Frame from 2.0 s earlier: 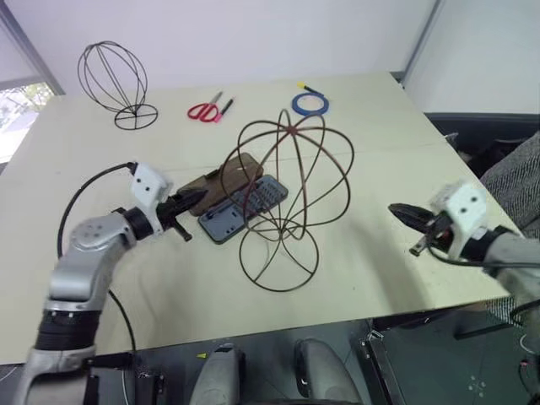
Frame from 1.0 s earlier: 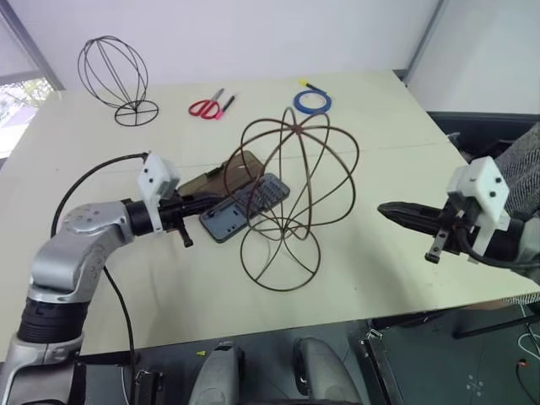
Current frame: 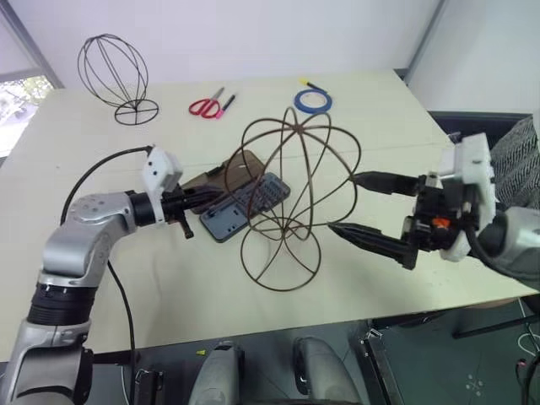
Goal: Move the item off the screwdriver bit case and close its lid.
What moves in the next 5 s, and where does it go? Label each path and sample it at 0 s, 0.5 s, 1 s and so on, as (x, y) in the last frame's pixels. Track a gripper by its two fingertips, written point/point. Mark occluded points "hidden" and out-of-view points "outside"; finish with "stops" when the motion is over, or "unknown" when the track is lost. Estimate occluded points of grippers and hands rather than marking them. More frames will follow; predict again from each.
brown wire hat stand: (290, 194) (330, 169) (369, 143) (405, 112) (436, 111) (460, 110) stops
left gripper: (223, 190)/(224, 192) (226, 191)/(228, 193) (230, 191)/(231, 194) (232, 191)/(233, 194) (234, 193)/(234, 196) (235, 195)/(235, 197) (240, 197)/(241, 199) (228, 194)/(229, 197) (202, 201)/(203, 203) (182, 193)/(184, 196) (162, 175)/(168, 179)
right gripper: (349, 177)/(327, 225) (380, 131)/(367, 161) (411, 84)/(406, 96) (448, 61)/(446, 65) (467, 88)/(466, 92) (483, 110)/(481, 113) (488, 125)/(458, 138) (364, 153)/(330, 178) (313, 160)/(291, 194) (290, 161)/(272, 199) (288, 157)/(271, 197)

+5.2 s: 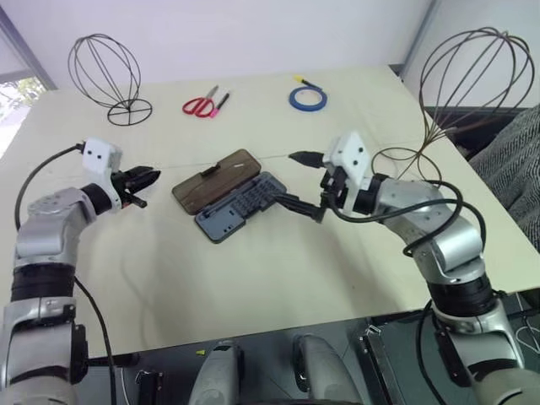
screwdriver bit case with brown lid: (232, 196) (232, 196) (231, 194) (231, 192) (235, 210) (235, 238) (233, 242) (235, 249) (236, 253) stops
left gripper: (154, 168)/(161, 172) (159, 163)/(185, 178) (177, 172)/(192, 183) (188, 182)/(191, 185) (194, 191)/(195, 194) (199, 204)/(199, 207) (199, 206)/(199, 208) (203, 211)/(203, 213) (202, 188)/(208, 198) (198, 156)/(212, 177) (201, 223)/(205, 232)
right gripper: (288, 155)/(270, 196) (285, 157)/(265, 196) (284, 158)/(262, 195) (285, 156)/(263, 194) (286, 156)/(265, 194) (286, 157)/(264, 194) (285, 158)/(264, 195) (284, 158)/(263, 194) (282, 159)/(261, 195) (281, 160)/(260, 197) (279, 166)/(259, 201)

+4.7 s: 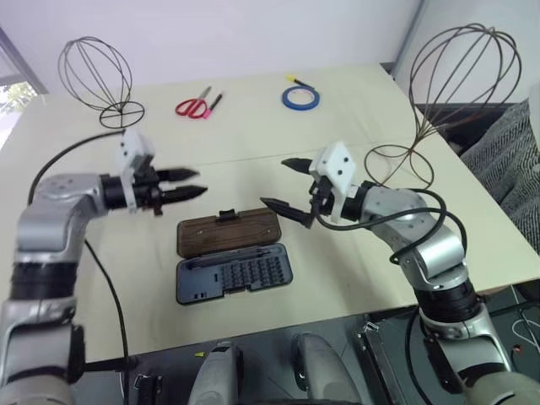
screwdriver bit case with brown lid: (235, 255) (235, 255) (235, 255) (235, 255) (235, 255) (235, 255) (231, 252) (227, 248) (223, 245) stops
left gripper: (200, 173)/(208, 188) (201, 257)/(202, 262) (206, 276)/(206, 279) (209, 277)/(209, 280) (209, 275)/(209, 278) (208, 273)/(208, 276) (208, 264)/(208, 267) (208, 254)/(208, 256) (208, 243)/(208, 246) (204, 246)/(204, 248) (199, 255)/(199, 257)
right gripper: (281, 162)/(259, 198) (277, 168)/(258, 203) (277, 170)/(262, 203) (271, 177)/(261, 209) (268, 189)/(255, 214) (267, 192)/(255, 217) (264, 195)/(256, 214) (260, 198)/(256, 208) (256, 201)/(256, 203) (253, 197)/(252, 202) (251, 191)/(249, 199)

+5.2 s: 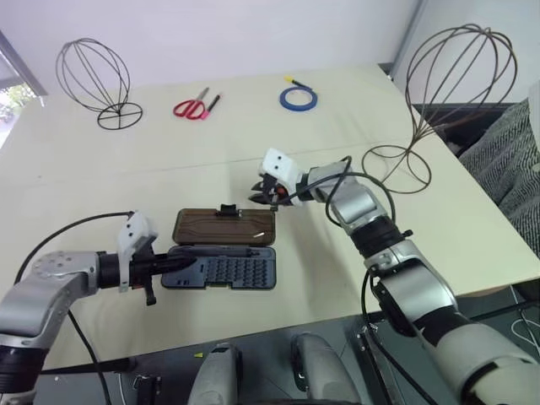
screwdriver bit case with brown lid: (221, 249) (221, 249) (219, 245) (216, 244) (216, 257) (217, 254) (220, 253) (223, 252) (223, 253) (223, 262) (224, 272)
left gripper: (197, 258)/(197, 261) (197, 259)/(197, 261) (197, 256)/(197, 259) (198, 243)/(198, 246) (193, 196)/(194, 199) (175, 185)/(176, 187) (183, 206)/(184, 208) (188, 219)/(189, 221) (190, 221)/(191, 223) (189, 235)/(189, 237) (191, 250)/(192, 253)
right gripper: (251, 189)/(248, 198) (253, 191)/(245, 218) (252, 201)/(248, 217) (249, 209)/(249, 212) (244, 211)/(244, 214) (241, 205)/(241, 208) (242, 202)/(242, 205) (245, 196)/(246, 208) (267, 167)/(263, 207) (294, 145)/(279, 182) (290, 175)/(277, 204)

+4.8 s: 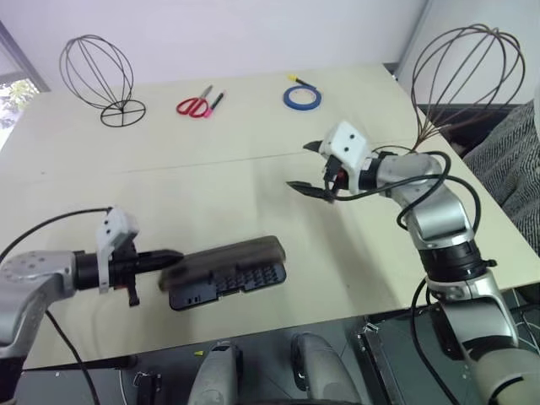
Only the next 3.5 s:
left gripper: (183, 255)/(184, 257) (203, 243)/(203, 246) (223, 232)/(223, 235) (231, 240)/(230, 243) (233, 240)/(232, 242) (232, 243)/(231, 246) (231, 220)/(231, 223) (208, 212)/(208, 214)
right gripper: (302, 147)/(286, 182) (273, 217)/(265, 237) (243, 288)/(243, 291) (224, 300)/(226, 304) (233, 293)/(234, 296) (237, 289)/(240, 294) (276, 300)/(276, 302) (312, 252)/(312, 255)

